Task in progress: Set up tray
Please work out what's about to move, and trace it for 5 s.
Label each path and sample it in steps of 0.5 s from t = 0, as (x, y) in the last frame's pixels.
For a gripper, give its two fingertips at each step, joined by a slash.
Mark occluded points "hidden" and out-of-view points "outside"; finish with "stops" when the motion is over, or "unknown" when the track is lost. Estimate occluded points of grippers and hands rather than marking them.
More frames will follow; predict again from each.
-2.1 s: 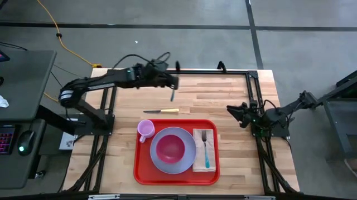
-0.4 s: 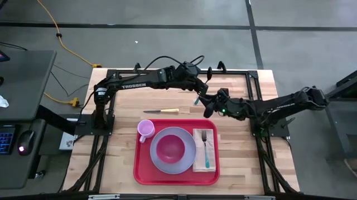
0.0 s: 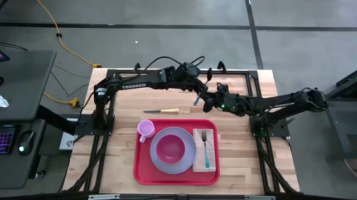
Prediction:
robot's right gripper: (200, 94)/(203, 93) (200, 93)/(202, 91) (200, 91)/(203, 90) (200, 90)/(203, 89) (199, 89)/(202, 88) (199, 88)/(202, 87) (196, 91)/(199, 90) (196, 91)/(199, 90) (194, 91)/(194, 91) (197, 92)/(197, 92) (200, 92)/(200, 92)

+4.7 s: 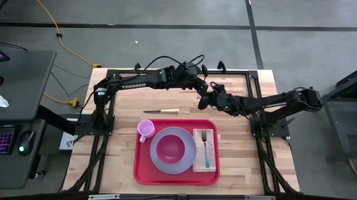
spoon with teal handle: (203, 84) (203, 85) (202, 85) (207, 90) (212, 97) (212, 102) (214, 102) (217, 99) (219, 97) (222, 94) (223, 90)
robot's left gripper: (204, 81)/(205, 82) (203, 81)/(205, 83) (204, 84)/(205, 85) (182, 77)/(183, 78) (161, 75)/(163, 76) (151, 72)/(153, 73) (151, 74)/(153, 76) (169, 86)/(171, 87) (192, 97)/(193, 99) (210, 93)/(210, 95) (212, 88)/(212, 89)
robot's right gripper: (199, 92)/(199, 92) (200, 93)/(200, 93) (200, 94)/(200, 94) (202, 92)/(202, 92) (211, 98)/(211, 98) (212, 106)/(212, 106) (212, 105)/(212, 105) (216, 102)/(216, 102) (219, 100)/(219, 100) (224, 95)/(224, 95) (222, 91)/(222, 91)

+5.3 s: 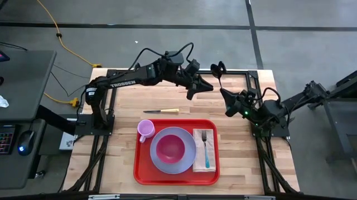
spoon with teal handle: (221, 88) (223, 83) (218, 79) (218, 79) (214, 80) (213, 80) (212, 81) (211, 83) (210, 86) (209, 88) (209, 91)
robot's left gripper: (213, 87)/(213, 89) (213, 82)/(214, 88) (216, 76)/(217, 80) (216, 72)/(217, 77) (217, 74)/(219, 78) (219, 76)/(219, 76) (218, 78)/(218, 78) (217, 81)/(217, 81) (216, 83)/(216, 84) (216, 85)/(216, 86) (214, 93)/(214, 93)
robot's right gripper: (221, 89)/(221, 89) (223, 86)/(223, 86) (218, 82)/(218, 82) (218, 82)/(218, 82) (212, 82)/(212, 82) (212, 83)/(212, 83) (212, 85)/(212, 84) (216, 89)/(216, 86) (214, 101)/(214, 98) (207, 101)/(208, 98) (206, 101)/(206, 99)

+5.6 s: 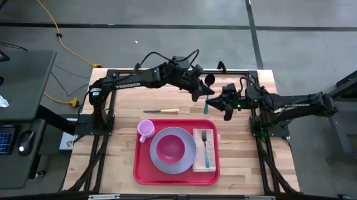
spoon with teal handle: (208, 94) (208, 92) (207, 90) (207, 89) (208, 88) (209, 86) (213, 86) (218, 88) (219, 92) (220, 96) (220, 96)
robot's left gripper: (214, 93)/(214, 93) (214, 92)/(214, 94) (211, 94)/(213, 98) (209, 92)/(211, 96) (209, 94)/(210, 98) (206, 92)/(208, 96) (196, 91)/(199, 96) (188, 81)/(191, 88) (184, 80)/(187, 88) (183, 86)/(186, 94) (185, 93)/(186, 101)
robot's right gripper: (205, 101)/(205, 101) (205, 98)/(205, 98) (205, 98)/(205, 98) (205, 97)/(205, 97) (206, 96)/(206, 96) (208, 93)/(208, 93) (211, 94)/(211, 94) (221, 97)/(221, 97) (220, 110)/(220, 110) (220, 109)/(220, 109) (221, 105)/(221, 105)

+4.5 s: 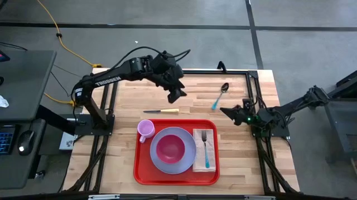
robot's left gripper: (183, 86)/(186, 94) (185, 93)/(186, 101) (164, 95)/(164, 102) (157, 98)/(157, 106) (152, 103)/(151, 110) (150, 105)/(150, 112) (149, 108)/(150, 113) (147, 105)/(146, 111) (144, 108)/(142, 115) (144, 110)/(142, 117) (143, 111)/(142, 118)
robot's right gripper: (220, 109)/(220, 109) (221, 105)/(221, 105) (221, 103)/(221, 103) (219, 101)/(219, 101) (217, 97)/(217, 97) (221, 89)/(221, 88) (221, 87)/(222, 86) (212, 90)/(217, 89) (204, 94)/(210, 94) (215, 95)/(221, 96) (217, 92)/(222, 92)

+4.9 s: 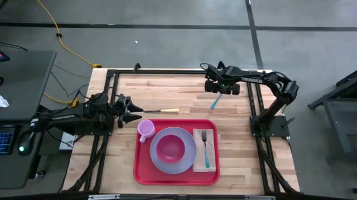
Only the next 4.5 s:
spoon with teal handle: (220, 96) (220, 96) (220, 96) (220, 96) (221, 96) (221, 96) (220, 93) (217, 93) (211, 109) (206, 126)
robot's left gripper: (143, 111)/(142, 117) (142, 113)/(140, 120) (140, 113)/(137, 120) (140, 113)/(137, 121) (139, 115)/(137, 122) (139, 115)/(137, 122) (139, 116)/(136, 123) (139, 117)/(136, 124) (138, 119)/(134, 126) (138, 120)/(133, 128)
robot's right gripper: (217, 92)/(222, 93) (218, 97)/(224, 98) (215, 96)/(219, 98) (218, 92)/(222, 93) (219, 96)/(221, 96) (221, 96)/(221, 96) (219, 92)/(219, 92) (216, 91)/(216, 91) (210, 106)/(210, 106) (207, 122)/(207, 122)

